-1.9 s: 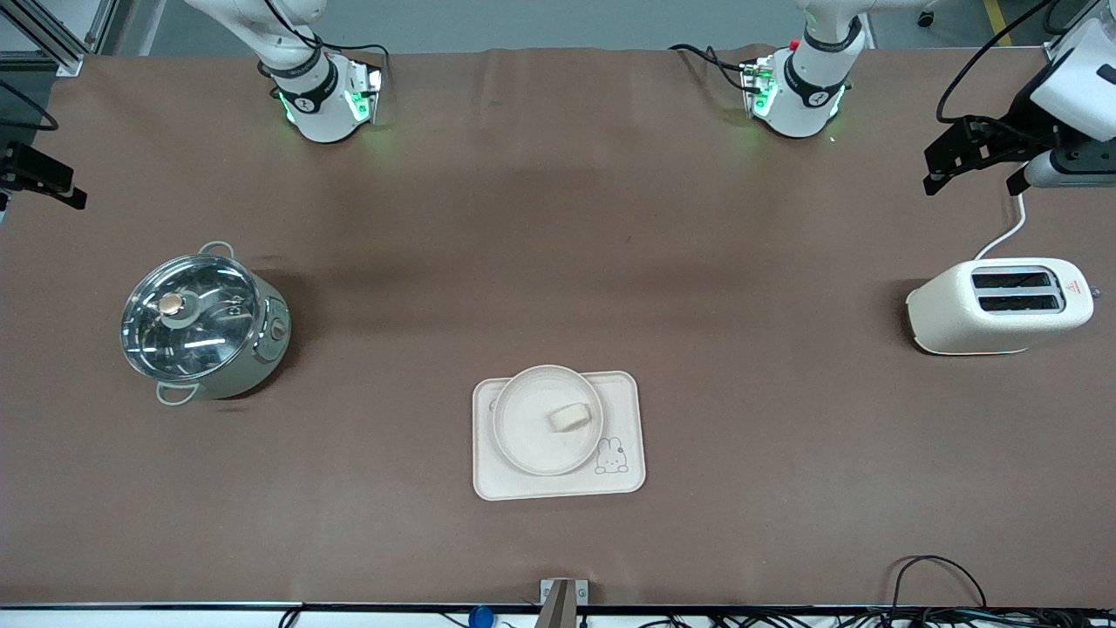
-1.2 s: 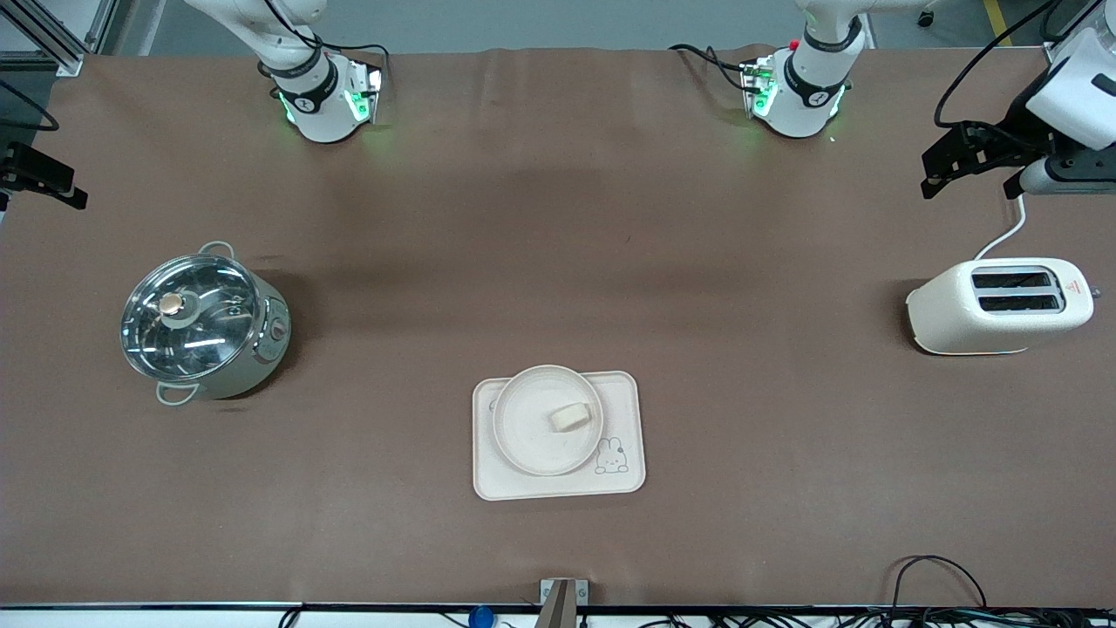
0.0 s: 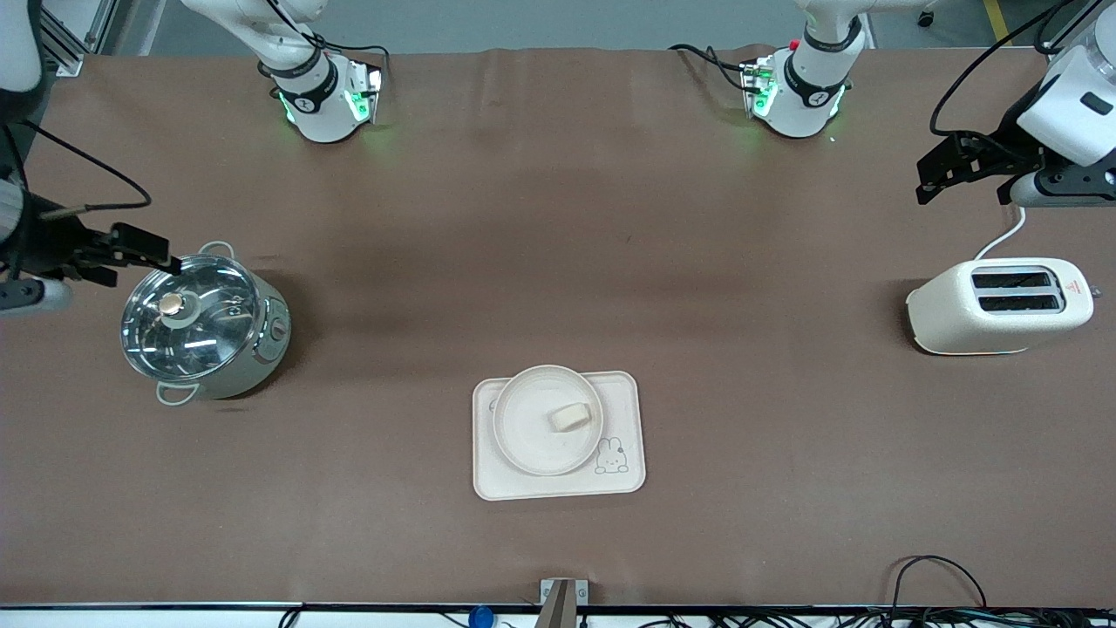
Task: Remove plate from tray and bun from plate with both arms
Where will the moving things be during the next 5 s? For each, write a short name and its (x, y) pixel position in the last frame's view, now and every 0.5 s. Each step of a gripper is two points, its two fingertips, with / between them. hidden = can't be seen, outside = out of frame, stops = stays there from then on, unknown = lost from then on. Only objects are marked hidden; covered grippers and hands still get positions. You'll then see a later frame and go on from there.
round white plate: (548, 420) (548, 420) (548, 420) (548, 420) (548, 420) (548, 420) (548, 420) (548, 422) (546, 411) (541, 334) (543, 288)
small white bun: (570, 417) (570, 417) (570, 417) (570, 417) (570, 417) (570, 417) (570, 417) (571, 419) (569, 409) (565, 335) (567, 289)
robot's left gripper: (922, 199)/(997, 199) (919, 208)/(992, 208) (918, 209)/(992, 209) (918, 210)/(991, 209) (918, 210)/(991, 209) (917, 210)/(990, 210) (915, 212)/(987, 212) (915, 213)/(987, 213) (914, 214)/(986, 214) (903, 225)/(974, 225) (857, 256)/(923, 256)
robot's right gripper: (118, 279)/(178, 269) (187, 323)/(243, 312) (264, 364)/(316, 354) (354, 388)/(403, 385) (440, 400)/(485, 400) (469, 418)/(510, 419) (483, 422)/(508, 422) (499, 428)/(503, 428) (497, 421)/(501, 421) (488, 327)/(491, 327) (493, 297)/(496, 296)

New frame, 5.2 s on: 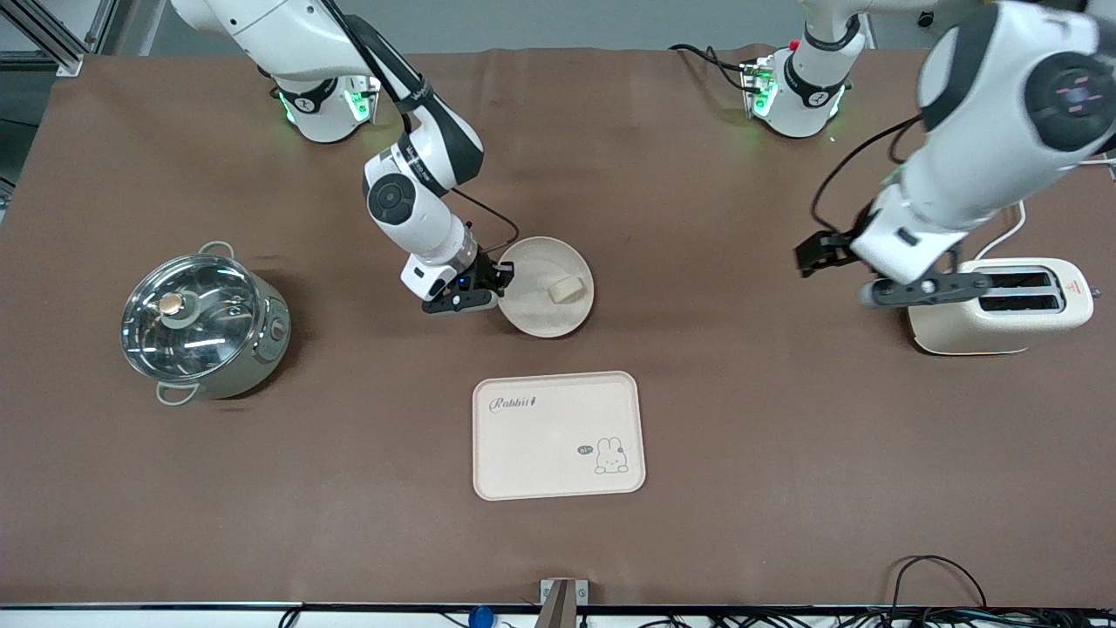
small white bun: (567, 288) (562, 278) (558, 269) hidden hidden hidden hidden hidden hidden hidden (802, 382)
robot's left gripper: (807, 271)/(870, 266) (692, 292)/(746, 275) (607, 309)/(651, 284) (558, 296)/(591, 266) (546, 283)/(570, 252) (548, 281)/(564, 257) (556, 277)/(558, 272) (646, 338)/(648, 333) (755, 376)/(758, 370) (791, 389)/(797, 376) (787, 409)/(809, 368)
robot's right gripper: (496, 294)/(500, 293) (482, 297)/(515, 293) (388, 330)/(435, 329) (216, 333)/(269, 325) (78, 262)/(143, 255) (28, 202)/(109, 195) (23, 208)/(103, 203) (20, 208)/(100, 203) (22, 208)/(101, 204) (19, 211)/(98, 208) (8, 227)/(88, 225)

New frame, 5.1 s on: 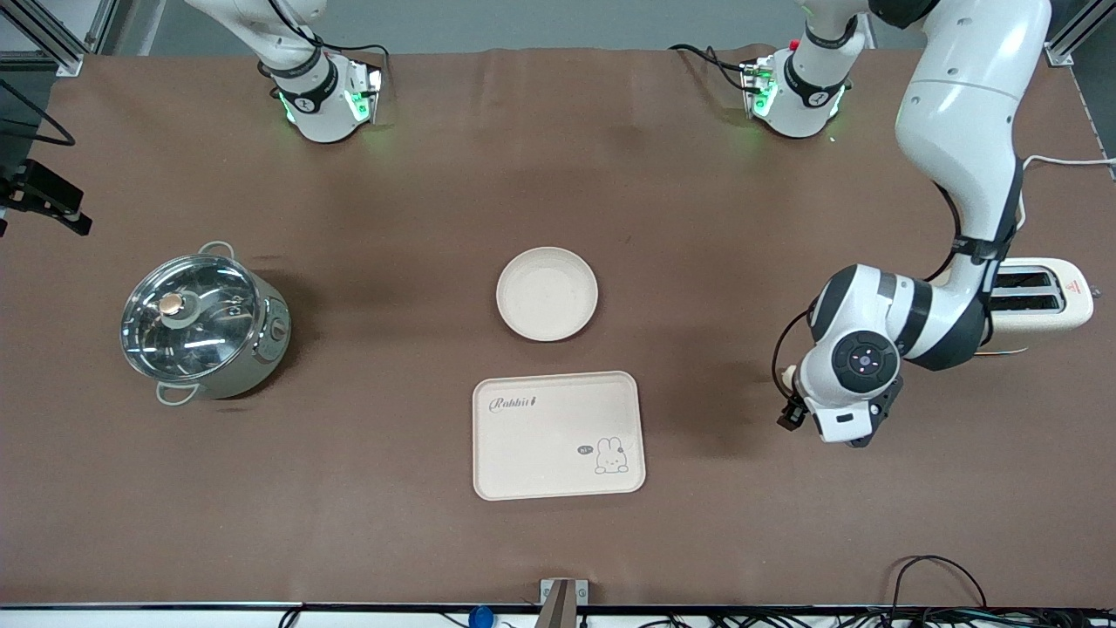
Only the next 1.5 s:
robot's left gripper: (789, 412)/(814, 370) (825, 387)/(867, 347) (916, 292)/(984, 270) (940, 200)/(1018, 192)

